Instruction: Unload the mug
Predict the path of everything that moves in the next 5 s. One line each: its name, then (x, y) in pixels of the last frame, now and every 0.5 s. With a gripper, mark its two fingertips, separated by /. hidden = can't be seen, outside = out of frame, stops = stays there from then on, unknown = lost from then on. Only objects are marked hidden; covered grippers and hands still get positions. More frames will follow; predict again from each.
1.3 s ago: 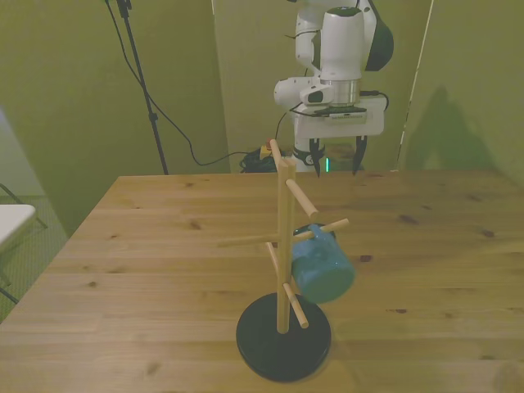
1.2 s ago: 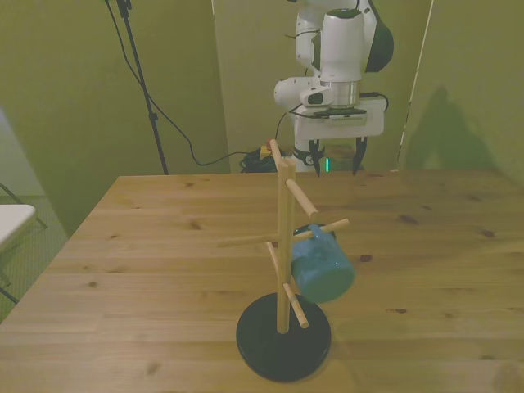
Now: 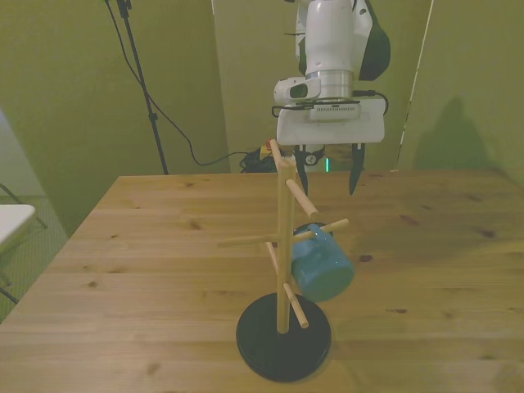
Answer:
blue mug: (320, 261) (320, 260) (320, 261) (320, 262) (321, 262) (320, 261) (319, 260) (320, 262) (323, 262) (329, 253) (339, 244)
gripper: (310, 191)/(351, 190) (296, 204)/(342, 204) (287, 220)/(337, 223) (309, 239)/(361, 241) (316, 239)/(367, 240) (321, 254)/(371, 253) (333, 267)/(385, 263) (335, 268)/(376, 265) (346, 267)/(367, 265) (355, 264)/(357, 264) (366, 253)/(366, 253)

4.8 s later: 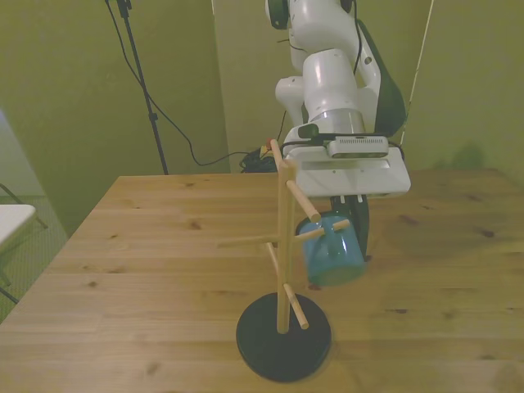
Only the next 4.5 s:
blue mug: (332, 249) (350, 236) (368, 227) (382, 207) (359, 205) (345, 221) (337, 230) stops
gripper: (360, 258)/(360, 258) (376, 244)/(376, 244) (398, 233)/(398, 233) (401, 209)/(401, 209) (377, 207)/(377, 207) (354, 225)/(354, 225) (355, 230)/(355, 230) (355, 231)/(355, 231) (353, 231)/(363, 230) (345, 229)/(369, 225)

